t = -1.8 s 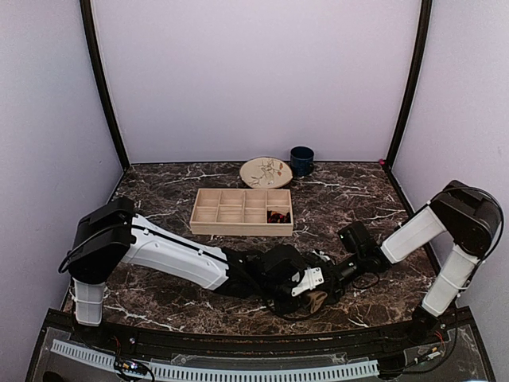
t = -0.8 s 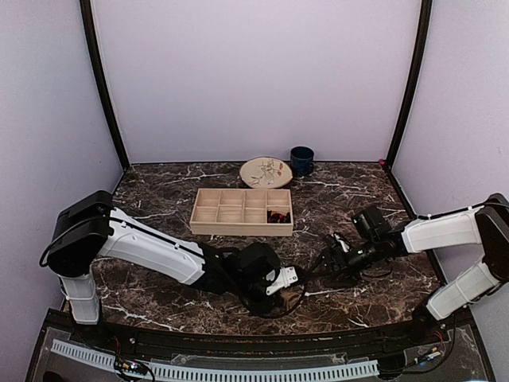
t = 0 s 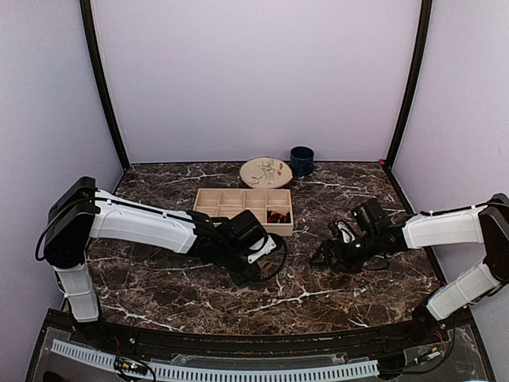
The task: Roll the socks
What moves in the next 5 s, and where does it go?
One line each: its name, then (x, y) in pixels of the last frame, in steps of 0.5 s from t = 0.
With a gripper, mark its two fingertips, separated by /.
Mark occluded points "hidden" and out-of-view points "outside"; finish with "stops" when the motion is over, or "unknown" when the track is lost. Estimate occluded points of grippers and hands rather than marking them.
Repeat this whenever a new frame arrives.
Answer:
brown rolled sock: (263, 268) (253, 207) hidden hidden hidden hidden hidden hidden hidden hidden (238, 237)
wooden compartment tray: (242, 212) (242, 212) (242, 212) (242, 212) (242, 212) (242, 212) (245, 212) (249, 217) (247, 226) (241, 232) (237, 232)
red and black rolled sock: (278, 217) (278, 217) (278, 217) (278, 217) (278, 217) (278, 217) (282, 218) (287, 222) (288, 225) (282, 217) (276, 213)
robot's left gripper: (252, 269)/(254, 273) (244, 215)/(247, 218) (237, 197)/(240, 200) (234, 197)/(236, 200) (229, 204)/(230, 207) (226, 213)/(227, 217) (232, 218)/(233, 221) (238, 227)/(240, 230) (237, 239)/(241, 244) (232, 234)/(246, 247) (229, 226)/(245, 240)
robot's right gripper: (311, 263)/(333, 269) (308, 258)/(331, 262) (307, 253)/(331, 257) (306, 245)/(331, 249) (305, 244)/(330, 249) (305, 243)/(329, 248) (305, 242)/(329, 247) (304, 238)/(329, 243) (301, 236)/(327, 241) (299, 234)/(325, 238) (298, 232)/(323, 236)

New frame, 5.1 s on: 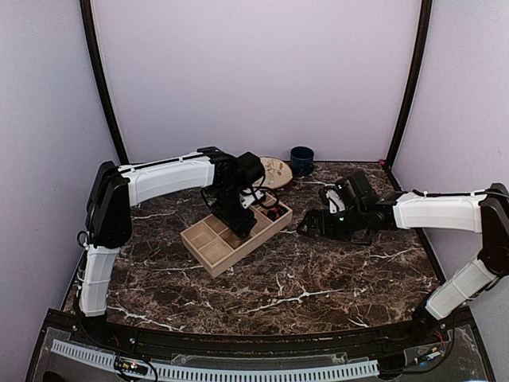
brown rolled sock: (238, 237) (238, 237) (238, 237) (238, 237) (236, 238) (233, 239) (232, 240) (232, 240) (232, 240) (227, 240) (227, 240)
red and black rolled sock: (275, 213) (275, 213) (275, 213) (275, 213) (275, 214) (275, 218) (280, 230) (284, 236) (284, 237) (279, 237) (279, 237)
robot's left gripper: (230, 224)/(246, 237) (215, 210)/(229, 217) (183, 214)/(186, 214) (188, 243)/(188, 243) (192, 262)/(192, 262) (189, 259)/(189, 259) (188, 250)/(188, 250) (191, 241)/(191, 241) (191, 237)/(191, 237) (169, 183)/(178, 183) (138, 146)/(168, 146)
robot's right gripper: (297, 230)/(323, 234) (288, 219)/(315, 221) (280, 190)/(297, 189) (283, 191)/(286, 190) (282, 205)/(284, 205) (285, 214)/(287, 214) (291, 229)/(294, 229) (296, 237)/(298, 237) (297, 233)/(301, 232) (297, 198)/(325, 198) (325, 177)/(356, 180)

